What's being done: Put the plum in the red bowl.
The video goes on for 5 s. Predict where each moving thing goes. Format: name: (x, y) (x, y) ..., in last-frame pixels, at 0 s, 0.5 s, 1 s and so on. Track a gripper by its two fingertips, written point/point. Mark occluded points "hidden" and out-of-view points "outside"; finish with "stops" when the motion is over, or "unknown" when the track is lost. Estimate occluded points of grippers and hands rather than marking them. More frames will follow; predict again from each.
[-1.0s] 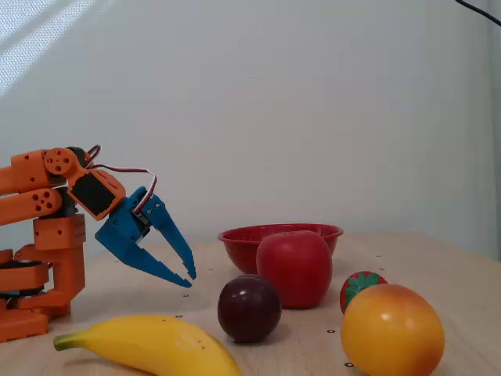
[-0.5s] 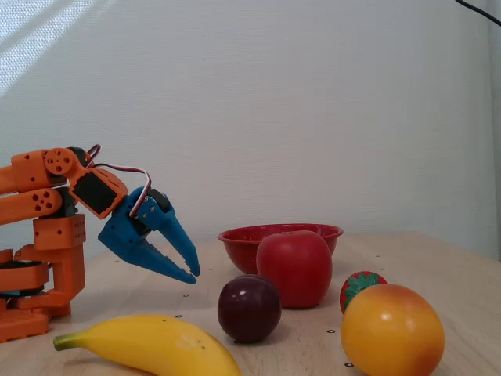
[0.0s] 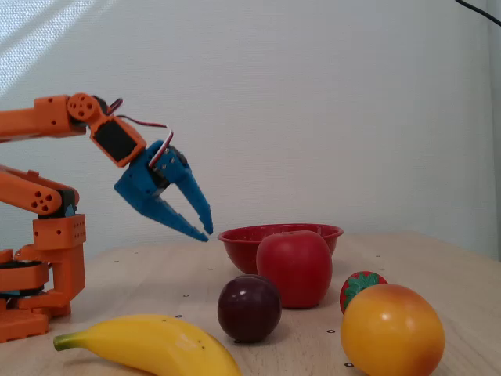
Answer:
dark purple plum: (250, 309) (250, 309) (250, 309) (250, 309) (250, 309) (249, 309) (243, 302) (236, 258) (235, 182) (242, 132) (271, 178)
blue robot gripper: (207, 240)/(211, 233) (181, 209)/(228, 194) (187, 245)/(264, 243) (199, 284)/(287, 287) (206, 305)/(294, 309) (211, 316)/(297, 320) (210, 308)/(281, 316) (205, 265)/(272, 272) (214, 196)/(266, 184) (227, 149)/(267, 124) (256, 192)/(295, 173)

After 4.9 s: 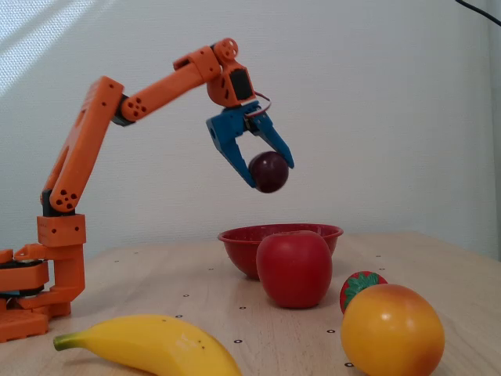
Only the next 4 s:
dark purple plum: (268, 172) (283, 203) (297, 244) (271, 251) (260, 253) stops
blue robot gripper: (254, 186)/(293, 167) (267, 216)/(306, 199) (265, 226)/(314, 201) (249, 169)/(278, 153) (216, 156)/(227, 147) (190, 191)/(194, 184) (198, 224)/(200, 216) (205, 261)/(207, 253) (196, 280)/(199, 273)

